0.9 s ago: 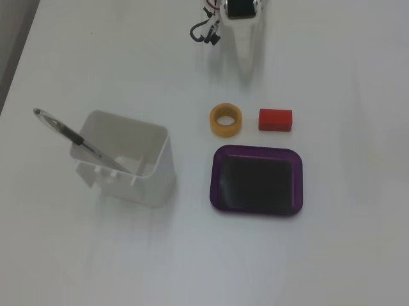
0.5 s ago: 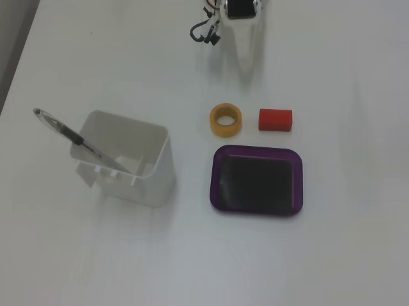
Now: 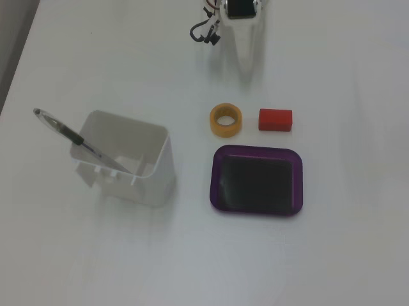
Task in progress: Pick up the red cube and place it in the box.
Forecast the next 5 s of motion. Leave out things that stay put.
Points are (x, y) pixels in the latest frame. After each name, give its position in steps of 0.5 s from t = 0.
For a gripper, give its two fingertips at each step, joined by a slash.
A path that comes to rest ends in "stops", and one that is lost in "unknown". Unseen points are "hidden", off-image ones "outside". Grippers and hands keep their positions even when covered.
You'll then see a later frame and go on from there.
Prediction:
red block: (275, 120) (275, 120) (275, 120) (275, 120) (275, 120) (275, 120) (275, 120) (276, 119) (288, 112) (282, 150) (283, 169)
gripper: (245, 77)/(245, 77) (245, 77)/(245, 77) (246, 77)/(246, 77) (246, 75)/(246, 75) (250, 55)/(251, 55) (284, 92)/(285, 106) (279, 103)/(279, 117) (277, 112)/(276, 125) (289, 113)/(290, 117) (297, 149)/(299, 153) (277, 168)/(278, 171)

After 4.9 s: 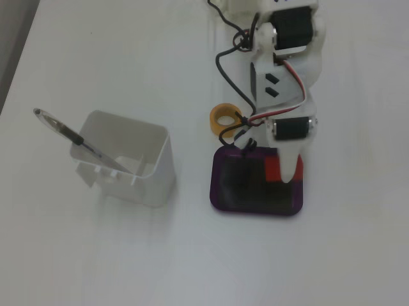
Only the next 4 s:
red block: (284, 168) (280, 169) (274, 188) (273, 193) stops
gripper: (282, 167)/(283, 171) (278, 168)/(279, 171) (277, 164)/(279, 175) (290, 60)/(295, 64) (254, 39)/(255, 42) (239, 68)/(239, 69) (240, 76)/(239, 79) stops

